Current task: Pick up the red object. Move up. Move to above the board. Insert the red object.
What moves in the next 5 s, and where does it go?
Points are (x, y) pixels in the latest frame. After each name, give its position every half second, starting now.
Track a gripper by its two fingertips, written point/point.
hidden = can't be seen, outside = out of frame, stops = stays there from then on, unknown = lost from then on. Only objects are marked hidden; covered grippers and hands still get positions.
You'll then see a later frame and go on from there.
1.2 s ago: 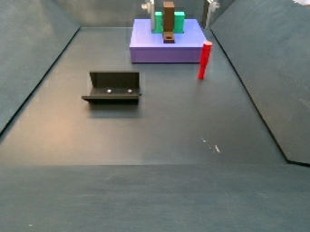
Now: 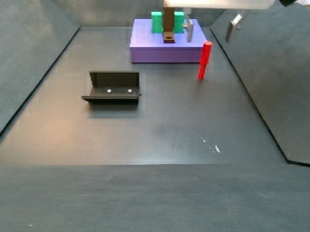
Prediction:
red cylindrical peg: (204, 60) (204, 60) (204, 60) (209, 60) (211, 60) (211, 59) (212, 59) (215, 51) (222, 25) (227, 3) hidden
gripper: (187, 40)/(224, 41) (195, 42)/(229, 43) (196, 43)/(229, 45) (195, 53)/(227, 54) (203, 55)/(217, 56) (203, 54)/(217, 55) (203, 54)/(217, 55) (204, 51)/(218, 52) (212, 13)/(229, 14) outside outside

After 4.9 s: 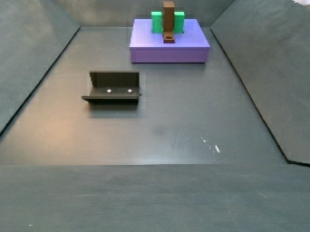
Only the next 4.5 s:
red cylindrical peg: hidden hidden hidden (165, 1) (164, 8) (170, 17) (171, 18) (171, 20) (169, 26) (170, 32)
gripper: outside outside outside outside (155, 1)/(168, 1) (163, 12)/(177, 12) (165, 13)/(178, 13) (163, 13)/(176, 13) (161, 20)/(174, 20) (162, 28)/(175, 28)

